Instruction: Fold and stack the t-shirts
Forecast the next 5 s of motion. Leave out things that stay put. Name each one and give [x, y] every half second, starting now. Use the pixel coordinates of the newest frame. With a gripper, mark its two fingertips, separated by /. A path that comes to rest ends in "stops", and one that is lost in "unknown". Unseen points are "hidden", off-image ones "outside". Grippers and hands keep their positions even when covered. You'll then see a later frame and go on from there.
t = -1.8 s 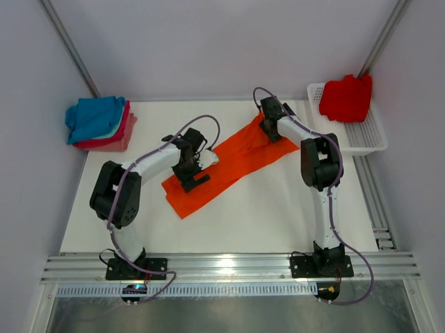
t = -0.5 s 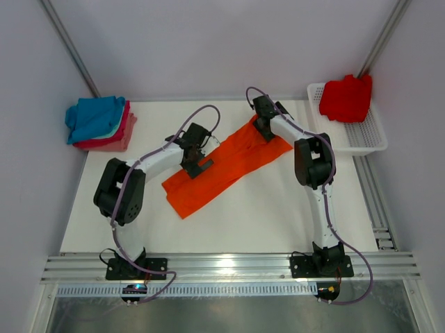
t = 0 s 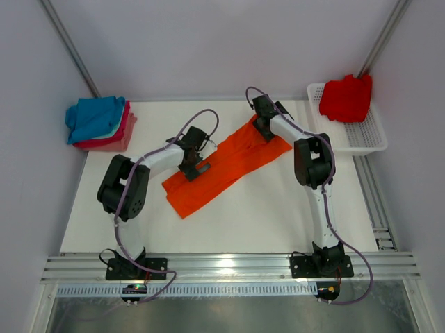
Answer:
orange t-shirt: [226, 164] [230, 169] [245, 177] [249, 180] stops
robot's left gripper: [176, 160]/[189, 177] [186, 171]/[197, 190] [215, 190]/[221, 212] [233, 198]/[237, 221] [239, 198]/[244, 221] [242, 193]/[248, 216] [244, 158]/[257, 182] [207, 139]/[227, 159] [217, 183]/[225, 206] [237, 221]/[233, 247] [242, 230]/[239, 255]
robot's right gripper: [274, 135]/[290, 122] [271, 132]/[286, 119] [269, 132]/[284, 119] [264, 132]/[279, 118] [254, 132]/[268, 118] [254, 132]/[268, 118] [262, 103]/[283, 89] [282, 119]/[306, 109] [289, 142]/[315, 134] [286, 152]/[310, 143] [303, 145]/[328, 139]

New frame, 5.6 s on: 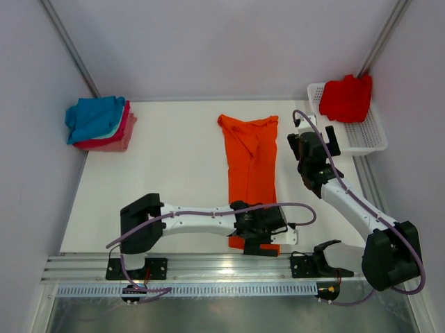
orange t-shirt: [252, 182] [252, 182] [251, 184] [251, 182] [252, 171] [251, 165] stops
robot's left gripper: [256, 223]/[255, 249] [254, 229]/[253, 254] [253, 240]/[252, 252] [255, 246]/[255, 247] [259, 202]/[259, 206] [253, 173]/[254, 177] [254, 169]/[255, 173] [255, 163]/[257, 172] [247, 135]/[256, 152] [239, 131]/[251, 150] [237, 166]/[245, 188]
robot's right gripper: [307, 145]/[333, 140] [307, 146]/[333, 141] [307, 147]/[332, 142] [307, 147]/[332, 142] [309, 145]/[335, 141] [316, 142]/[343, 140] [320, 140]/[347, 139] [319, 140]/[346, 139] [320, 141]/[347, 139] [319, 141]/[346, 139] [325, 137]/[353, 138]

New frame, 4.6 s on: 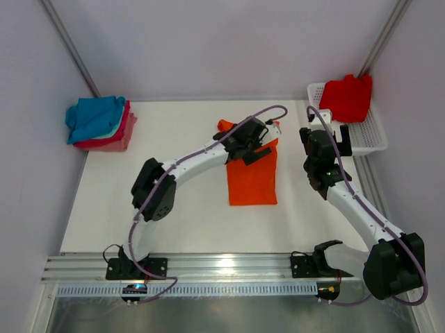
orange t-shirt: [251, 163] [251, 163] [251, 163] [251, 163] [251, 163] [251, 163] [249, 172] [248, 186] [251, 181] [250, 172] [248, 164]
robot's left gripper: [238, 135]/[251, 155] [237, 178]/[244, 200] [245, 197]/[248, 221] [247, 189]/[251, 212] [251, 184]/[255, 207] [255, 195]/[255, 196] [247, 211]/[248, 211] [259, 208]/[259, 209] [254, 173]/[254, 174] [247, 157]/[247, 158] [247, 150]/[247, 152]

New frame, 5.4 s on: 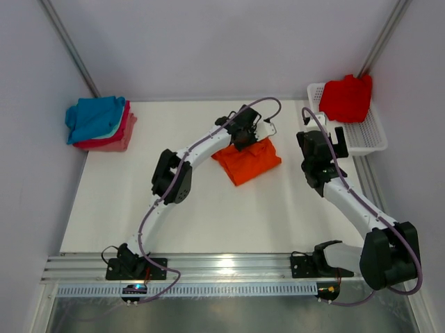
orange t-shirt: [247, 160] [246, 151] [243, 146] stops
robot's left gripper: [243, 144]/[244, 147] [229, 124]/[240, 141] [216, 115]/[231, 130] [190, 107]/[210, 115] [208, 140]/[222, 149] [211, 151]/[223, 159] [214, 158]/[224, 165] [212, 160]/[221, 169] [210, 161]/[219, 170] stops
robot's right gripper: [318, 145]/[344, 142] [313, 149]/[338, 145] [295, 145]/[319, 138] [270, 133]/[291, 122] [255, 124]/[274, 113] [260, 119]/[278, 109] [270, 125]/[286, 113] [278, 116]/[289, 102] [277, 108]/[283, 92] [275, 136]/[281, 119] [274, 143]/[281, 127]

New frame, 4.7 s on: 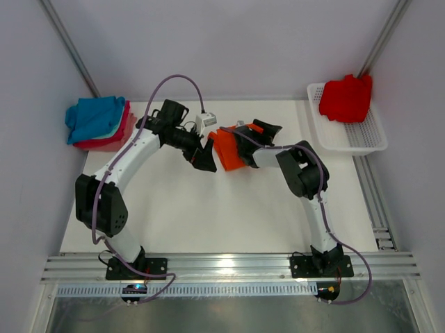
orange t-shirt: [241, 145] [241, 146] [241, 146] [241, 146] [241, 146] [241, 146] [241, 146] [246, 146] [249, 146] [240, 144] [197, 140]
robot's left gripper: [207, 159]/[216, 170] [205, 156]/[216, 167] [171, 127]/[185, 125] [178, 154]/[187, 143] [190, 152]/[200, 143] [205, 155]/[217, 147] [218, 151]/[230, 145] [228, 151]/[241, 146] [234, 153]/[237, 151] [228, 149]/[228, 149] [174, 144]/[175, 144]
robot's right gripper: [274, 143]/[280, 127] [275, 140]/[281, 123] [281, 113]/[295, 97] [284, 135]/[295, 119] [284, 133]/[293, 117] [284, 137]/[292, 120] [285, 137]/[294, 121] [285, 141]/[294, 124] [285, 141]/[294, 125] [287, 139]/[296, 123] [290, 131]/[302, 116]

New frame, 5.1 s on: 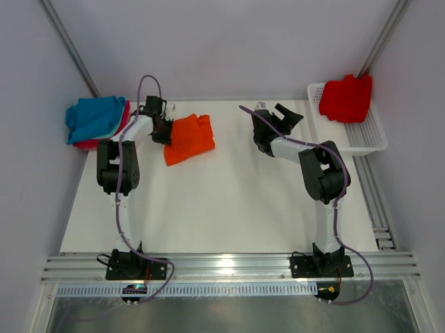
orange t-shirt: [188, 139] [162, 129] [136, 119] [121, 110] [112, 102] [102, 104] [92, 106] [95, 115] [106, 110] [103, 108] [93, 110]
robot's left gripper: [170, 145]/[171, 145] [146, 137]/[147, 138] [120, 112]/[120, 112] [108, 96]/[108, 96] [101, 89]/[101, 89] [78, 93]/[79, 93] [67, 106]/[67, 106] [83, 130]/[83, 130] [96, 109]/[97, 109] [91, 106]/[91, 106] [74, 113]/[74, 113]

